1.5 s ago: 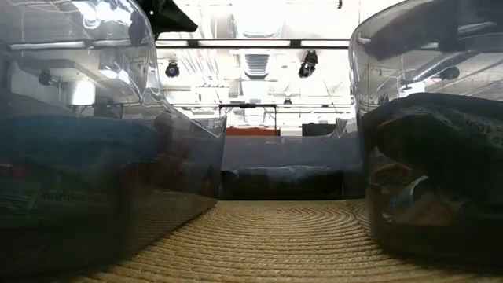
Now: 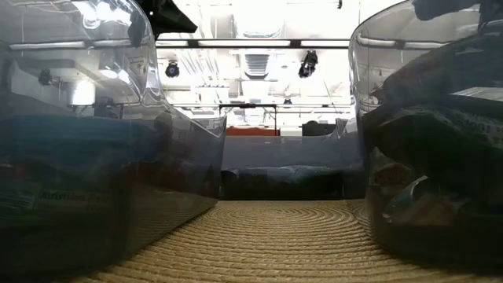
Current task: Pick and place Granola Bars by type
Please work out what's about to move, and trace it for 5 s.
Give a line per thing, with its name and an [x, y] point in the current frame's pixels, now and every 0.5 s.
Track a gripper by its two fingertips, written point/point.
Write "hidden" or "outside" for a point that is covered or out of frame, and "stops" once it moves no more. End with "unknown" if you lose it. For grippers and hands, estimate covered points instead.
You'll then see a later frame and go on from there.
robot's right gripper: outside outside outside outside outside [427, 31]/[427, 31] [388, 17]/[388, 17] [386, 26]/[386, 26] [384, 32]/[384, 32] [368, 41]/[368, 41] [359, 80]/[359, 80]

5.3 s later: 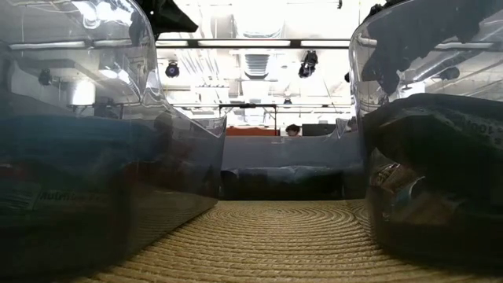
robot's left gripper: [197, 29]/[197, 29] [198, 20]/[198, 20] [216, 33]/[216, 33] [180, 30]/[180, 30] [174, 39]/[174, 39] stops
robot's right gripper: [345, 80]/[345, 80] [343, 78]/[343, 78] [342, 76]/[342, 76] [342, 76]/[342, 76] [342, 77]/[342, 77] [341, 82]/[341, 82] [342, 84]/[342, 84] [342, 84]/[342, 85] [349, 92]/[349, 92] [358, 128]/[358, 128] [334, 156]/[338, 162]

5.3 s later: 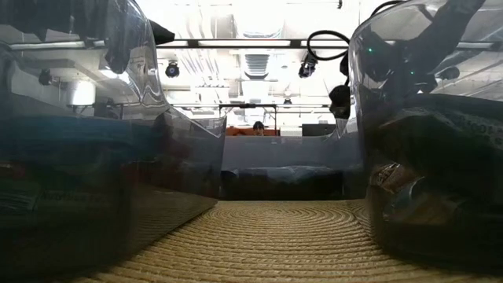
robot's right gripper: [327, 161]/[336, 171] [327, 162]/[336, 173] [332, 166]/[337, 176] [336, 169]/[338, 178] [339, 171]/[335, 175] [342, 174]/[331, 171] [332, 165]/[321, 161] [327, 182]/[315, 178] [324, 192]/[312, 187] [324, 193]/[317, 191] [322, 193]/[321, 193]

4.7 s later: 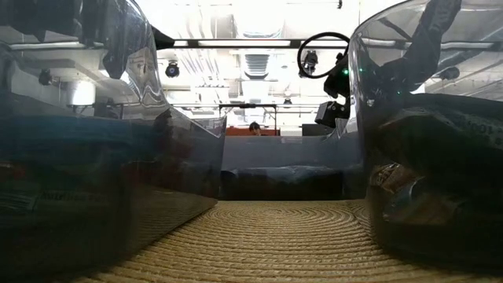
green-wrapped granola bar: [305, 174] [306, 173] [307, 172] [311, 154] [319, 113] [354, 44] [376, 3] hidden hidden [487, 11] [487, 16]
robot's right gripper: [323, 193]/[320, 192] [322, 193]/[322, 193] [323, 182]/[323, 182] [326, 168]/[325, 167] [336, 125]/[335, 125] [363, 71]/[363, 71] outside outside outside outside/[499, 23] outside

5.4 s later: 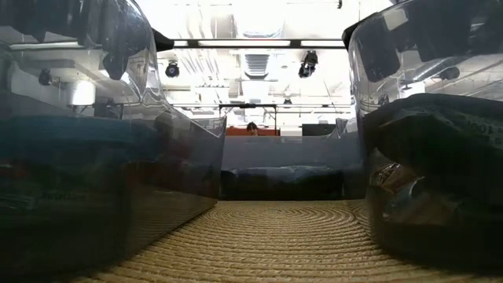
green-wrapped granola bar: [487, 25] [487, 41] [486, 57] [484, 74] [480, 94] [476, 99] stops
robot's left gripper: [174, 45]/[174, 45] [174, 45]/[174, 45] [174, 45]/[174, 45] [174, 45]/[174, 45] [174, 44]/[174, 44] [174, 42]/[174, 42] [175, 23]/[175, 23] [172, 19]/[172, 19] [167, 17]/[167, 17] [166, 24]/[166, 24] [160, 29]/[160, 29]
robot's right gripper: outside outside outside outside/[490, 74] [487, 84]/[450, 98] [433, 78]/[413, 87] [353, 35]/[353, 35] [309, 38]/[309, 38] [336, 34]/[336, 34] [355, 37]/[355, 37] [375, 43]/[375, 43]

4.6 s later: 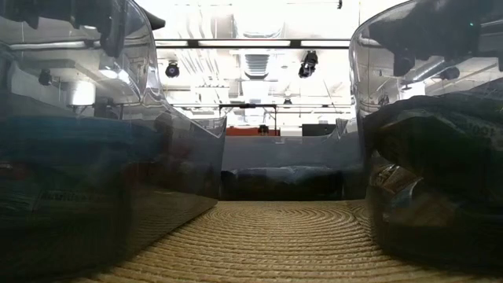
robot's left gripper: [166, 23]/[166, 23] [157, 33]/[157, 33] [140, 32]/[140, 32] [140, 44]/[140, 44] [141, 63]/[141, 63] [139, 84]/[139, 84] [134, 85]/[134, 85] [127, 79]/[127, 79] [134, 93]/[134, 93] [131, 101]/[131, 101] [131, 101]/[131, 101]
robot's right gripper: [361, 36]/[361, 36] [378, 45]/[378, 45] [391, 54]/[391, 54] [397, 52]/[397, 52] [395, 65]/[395, 65] [395, 66]/[395, 66] [393, 80]/[393, 80] stops

